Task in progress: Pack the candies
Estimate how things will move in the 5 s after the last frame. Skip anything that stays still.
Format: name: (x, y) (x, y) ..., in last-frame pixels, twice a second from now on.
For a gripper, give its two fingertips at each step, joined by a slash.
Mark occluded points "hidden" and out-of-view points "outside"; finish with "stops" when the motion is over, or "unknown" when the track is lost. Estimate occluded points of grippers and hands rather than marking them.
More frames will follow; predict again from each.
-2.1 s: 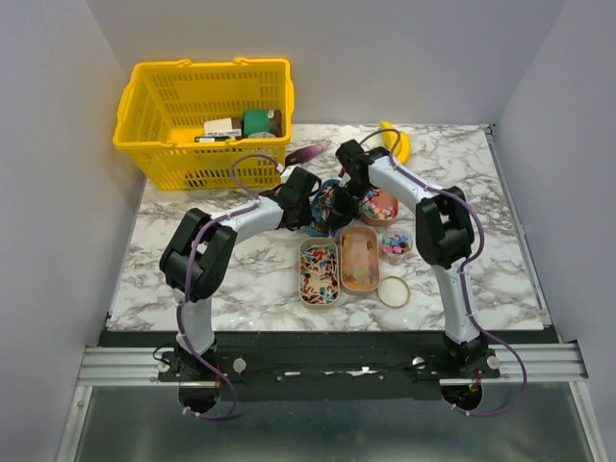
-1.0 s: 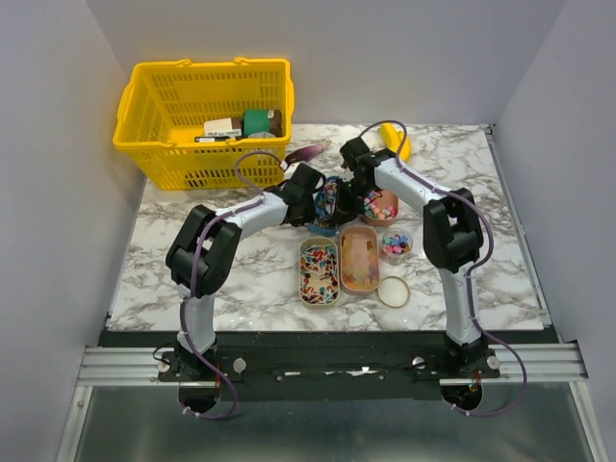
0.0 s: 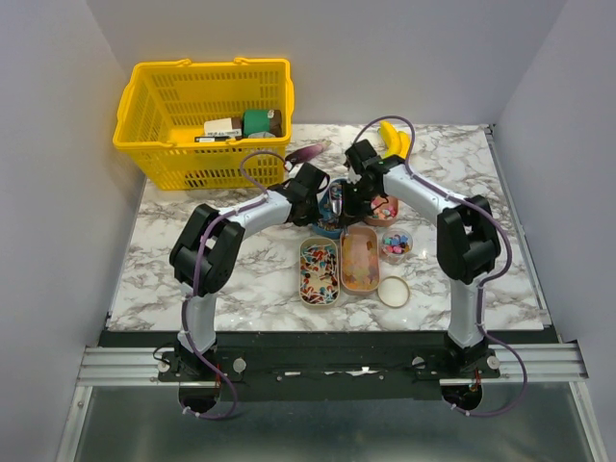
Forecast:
metal scoop: (337, 206) (353, 213) (372, 232) (387, 253) (387, 250) (388, 247) (389, 247) (388, 244) (386, 233) (382, 212) (362, 197)
robot's left gripper: (313, 220)/(313, 220) (306, 219)/(316, 216) (292, 212)/(317, 206) (276, 226)/(303, 224) (276, 225)/(302, 223) (276, 225)/(302, 224) (275, 225)/(302, 224) (275, 225)/(302, 224) (275, 225)/(302, 224) (276, 224)/(302, 224) (289, 217)/(315, 216)
robot's right gripper: (341, 226)/(342, 226) (355, 232)/(356, 232) (373, 255)/(374, 255) (382, 275)/(383, 275) (377, 269)/(378, 270) (375, 265)/(376, 266) (378, 263)/(378, 264) (378, 256)/(378, 257) (377, 252)/(377, 253) (376, 241)/(376, 242) (347, 211)/(347, 212)

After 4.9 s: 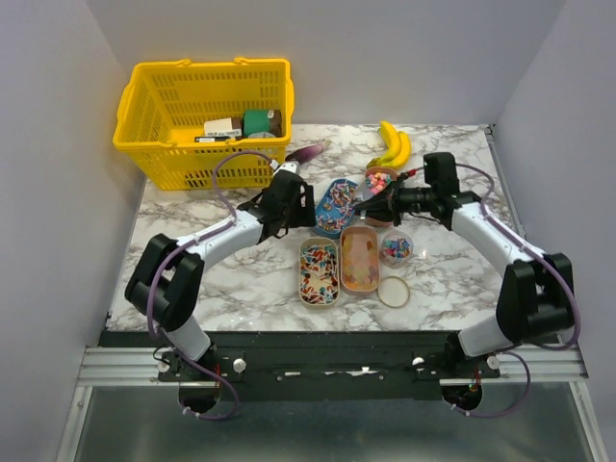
metal scoop: (364, 196) (346, 205) (333, 211) (335, 209) (336, 209) (337, 207) (337, 208) (341, 205) stops
robot's left gripper: (287, 218)/(313, 217) (298, 223)/(316, 223) (303, 222)/(314, 221) (303, 222)/(314, 221) (308, 221)/(312, 221) (310, 221)/(312, 221) (311, 221)/(312, 221) (311, 219)/(313, 219) stops
robot's right gripper: (354, 211)/(354, 212) (327, 225)/(328, 226) (324, 224)/(325, 225) (327, 225)/(327, 226) (328, 228)/(329, 229) (332, 227)/(333, 227) (330, 228)/(331, 229) (331, 218)/(332, 219) (336, 222)/(337, 222) stops

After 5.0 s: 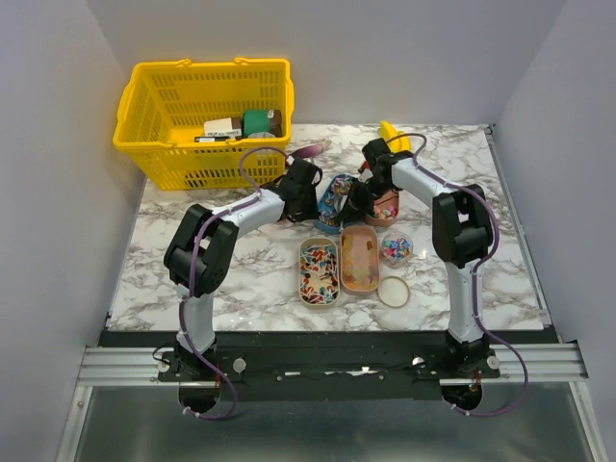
robot's right gripper: (339, 224)/(339, 225) (339, 225)/(340, 225) (340, 226)/(340, 227) (333, 224)/(333, 224) (338, 223)/(338, 223) (342, 222)/(343, 223) (344, 223)/(344, 223) (342, 225)/(343, 225) (339, 226)/(340, 226) (333, 221)/(333, 221) (340, 210)/(341, 211)

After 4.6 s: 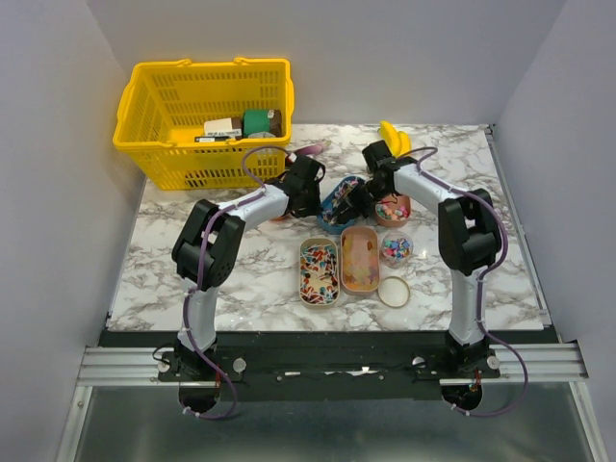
metal scoop: (346, 202) (346, 203) (346, 203) (347, 202) (347, 199) (359, 204) (371, 218) (382, 247) (390, 259) (389, 249) (391, 244)
robot's left gripper: (317, 213)/(317, 213) (317, 212)/(317, 212) (318, 212)/(318, 212) (318, 212)/(318, 212) (318, 213)/(319, 213) (304, 217)/(322, 214) (291, 215)/(318, 211) (279, 225)/(307, 221) stops
robot's right gripper: (332, 219)/(333, 220) (342, 212)/(342, 213) (341, 222)/(342, 223) (342, 222)/(343, 222) (347, 221)/(348, 221) (359, 221)/(359, 221) (368, 240)/(369, 240) (382, 277)/(383, 277) (381, 280)/(382, 281) (381, 269)/(381, 270) (379, 261)/(379, 262)

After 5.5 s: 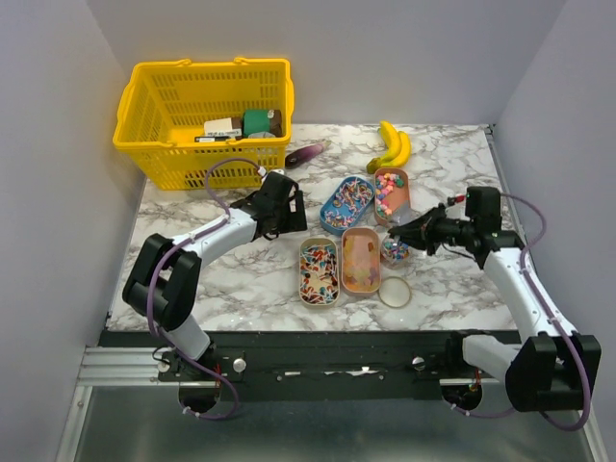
metal scoop: (401, 219) (451, 221) (448, 241) stops
round gold jar lid: (394, 292) (394, 292) (394, 292) (394, 292) (394, 292) (394, 292) (395, 275) (393, 250) (389, 237) (386, 226) (384, 211)
robot's left gripper: (274, 228)/(303, 225) (272, 221)/(301, 218) (271, 218)/(301, 216) (270, 218)/(299, 215) (276, 219)/(305, 215) (282, 214)/(310, 212) (303, 220)/(326, 223) (354, 231)/(368, 242) (381, 233)/(390, 240) (382, 232)/(384, 234) (371, 207)/(374, 210)
robot's right gripper: (391, 232)/(391, 233) (440, 234)/(441, 235) (435, 255)/(440, 259) (427, 248)/(444, 263) (413, 283)/(427, 294) (408, 299)/(412, 301) (413, 288)/(413, 288) (407, 258)/(407, 258) (401, 243)/(401, 243) (397, 225)/(409, 230) (390, 207)/(403, 221)

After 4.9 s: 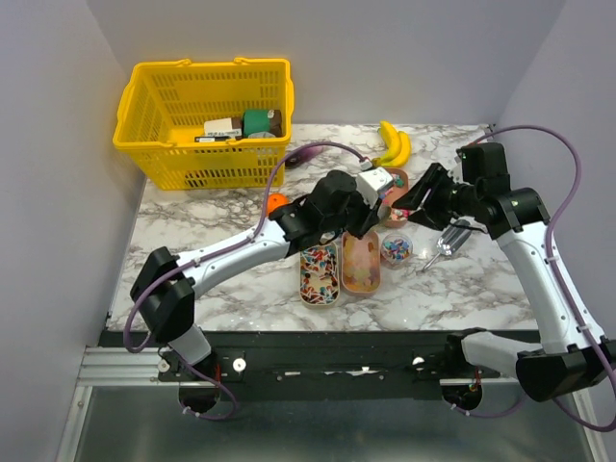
round gold jar lid: (384, 211) (385, 210) (386, 210) (387, 209) (385, 220) (383, 232) (391, 248) (400, 254) stops
robot's left gripper: (376, 217)/(378, 219) (362, 206)/(366, 210) (369, 209)/(371, 213) (369, 214)/(371, 217) (357, 206)/(377, 232) (338, 208)/(363, 231) (354, 215)/(373, 226) (366, 233)/(382, 241) (370, 234)/(386, 241) stops
robot's right gripper: (394, 205)/(408, 217) (385, 195)/(394, 213) (367, 198)/(374, 215) (360, 208)/(362, 215) (356, 204)/(357, 208) (367, 217)/(368, 220) (406, 236)/(408, 238) (410, 239)/(411, 241) (410, 247)/(414, 253) (410, 250)/(416, 257) (412, 251)/(420, 260)

